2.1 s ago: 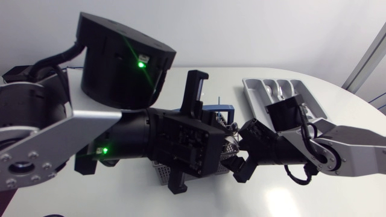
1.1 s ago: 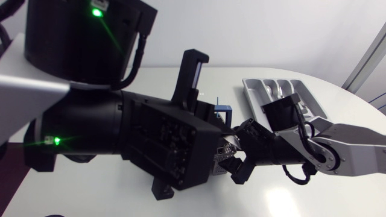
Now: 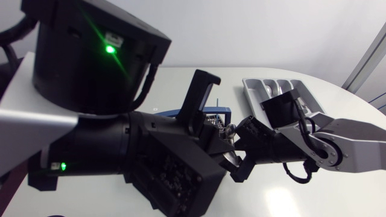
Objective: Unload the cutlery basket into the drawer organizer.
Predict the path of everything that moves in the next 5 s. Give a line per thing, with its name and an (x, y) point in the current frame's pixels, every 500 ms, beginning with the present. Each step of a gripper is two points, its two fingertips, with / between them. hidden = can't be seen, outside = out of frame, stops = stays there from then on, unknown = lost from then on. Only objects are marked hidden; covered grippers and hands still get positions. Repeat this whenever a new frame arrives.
large metal spoon: (224, 156) (228, 162) (226, 163) (224, 162) (224, 159) (225, 152) (229, 127) (234, 103) (237, 83) stops
robot's left gripper: (231, 156)/(231, 156) (236, 162)/(236, 162) (231, 163)/(230, 163) (230, 163)/(230, 163) (230, 160)/(230, 160) (232, 148)/(232, 148) (218, 88)/(218, 88) (230, 68)/(230, 68) (234, 72)/(234, 73) (232, 75)/(233, 75) (234, 75)/(235, 76)
robot's right gripper: (217, 165)/(231, 149) (223, 161)/(237, 144) (222, 156)/(231, 143) (212, 149)/(214, 147) (211, 148)/(212, 147) (220, 146)/(222, 143) (237, 146)/(247, 133) (239, 121)/(254, 108) (239, 104)/(258, 90) (235, 102)/(252, 89) (234, 101)/(243, 93)

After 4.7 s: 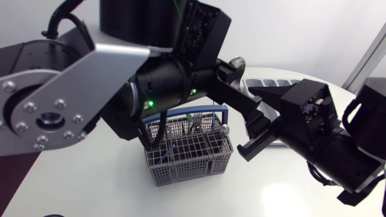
large metal spoon: (238, 84) (239, 85) (239, 86) (241, 104) (264, 107) (283, 94) (285, 85) (282, 84) (277, 89) (274, 95) (273, 98)
robot's left gripper: (232, 75)/(233, 76) (234, 76)/(235, 76) (232, 77)/(234, 78) (229, 66)/(244, 73) (206, 28)/(231, 39) (185, 54)/(206, 72) (183, 88)/(202, 109) (180, 92)/(199, 113) (178, 99)/(196, 120) (172, 100)/(190, 123) (155, 127)/(168, 153)
robot's right gripper: (234, 101)/(248, 90) (235, 100)/(240, 95) (238, 98)/(239, 97) (235, 103)/(236, 103) (260, 106)/(260, 106) (281, 92)/(282, 92) (282, 85)/(283, 85) (280, 83)/(280, 83) (276, 91)/(276, 91) (271, 94)/(277, 94) (272, 87)/(287, 86)

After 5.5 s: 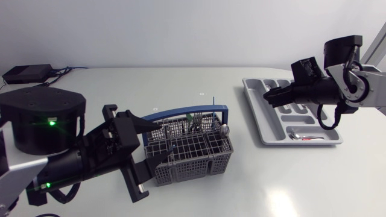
blue chopstick: (166, 155) (166, 155) (166, 154) (169, 146) (174, 125) (179, 104) (205, 104) (216, 104) (218, 105) (218, 105) (235, 103)
robot's left gripper: (162, 132)/(172, 157) (170, 142)/(175, 158) (173, 149)/(174, 152) (173, 153)/(173, 153) (173, 131)/(173, 131) (173, 82)/(173, 82) (209, 79)/(209, 79) (219, 76)/(219, 76) (220, 77)/(220, 77) (218, 77)/(218, 77) (205, 53)/(221, 56)
robot's right gripper: (262, 97)/(278, 93) (260, 102)/(277, 96) (259, 106)/(276, 100) (260, 105)/(277, 98) (262, 106)/(279, 98) (258, 112)/(277, 98) (230, 129)/(243, 115) (217, 119)/(228, 109) (210, 117)/(217, 111) (212, 114)/(212, 114) (224, 115)/(224, 115)

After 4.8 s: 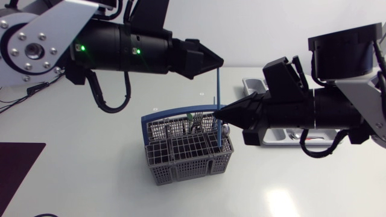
blue chopstick: (219, 105) (259, 99) (263, 101) (268, 104) (264, 104) (263, 112) stops
robot's left gripper: (214, 68)/(223, 70) (192, 48)/(212, 50) (179, 75)/(198, 88) (182, 103)/(198, 123) (184, 109)/(200, 133) (186, 114)/(201, 138) (190, 121)/(205, 147) (191, 127)/(205, 153) stops
robot's right gripper: (214, 115)/(214, 115) (254, 108)/(254, 108) (270, 106)/(270, 106) (266, 108)/(267, 108) (262, 106)/(265, 106) (256, 101)/(268, 99) (242, 126)/(248, 118) (230, 138)/(234, 128) (226, 142)/(229, 134) (223, 140)/(225, 136) (223, 134)/(223, 134)

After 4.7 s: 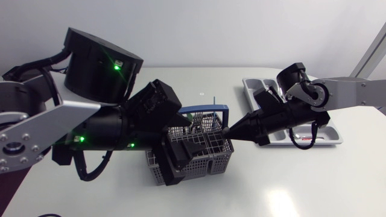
small metal spoon: (221, 140) (220, 138) (222, 132) (229, 124) (232, 114) (236, 105) (236, 98) (234, 97) (234, 97) (232, 97) (229, 96)
robot's left gripper: (190, 129)/(204, 156) (190, 129)/(204, 157) (191, 132)/(205, 160) (201, 118)/(217, 146) (213, 97)/(233, 124) (217, 95)/(238, 122) (221, 98)/(237, 118) (228, 103)/(233, 110) (230, 106)/(232, 108) stops
robot's right gripper: (223, 138)/(224, 136) (223, 135)/(223, 135) (226, 126)/(226, 126) (233, 120)/(233, 120) (240, 104)/(240, 104) (243, 93)/(243, 93) (237, 94)/(237, 94) (236, 91)/(236, 91) (236, 91)/(236, 91) (233, 92)/(237, 90) (231, 93)/(239, 89)

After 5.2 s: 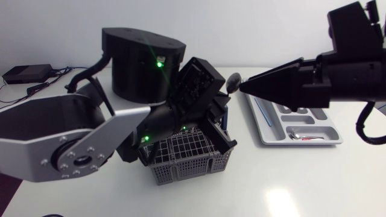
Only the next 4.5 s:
small metal spoon: (229, 95) (217, 60) (220, 68) (220, 68) (217, 69) (217, 70) (216, 71) (215, 71) (215, 79) (215, 83)
robot's left gripper: (228, 103)/(229, 104) (219, 75)/(220, 76) (223, 84)/(225, 85) stops
robot's right gripper: (237, 88)/(247, 83) (238, 106)/(251, 94) (222, 102)/(233, 92) (215, 99)/(219, 95) (217, 99)/(217, 98) (218, 102)/(218, 102) (225, 111)/(234, 101) (222, 101)/(236, 88) (217, 100)/(225, 92) (215, 102)/(221, 96)

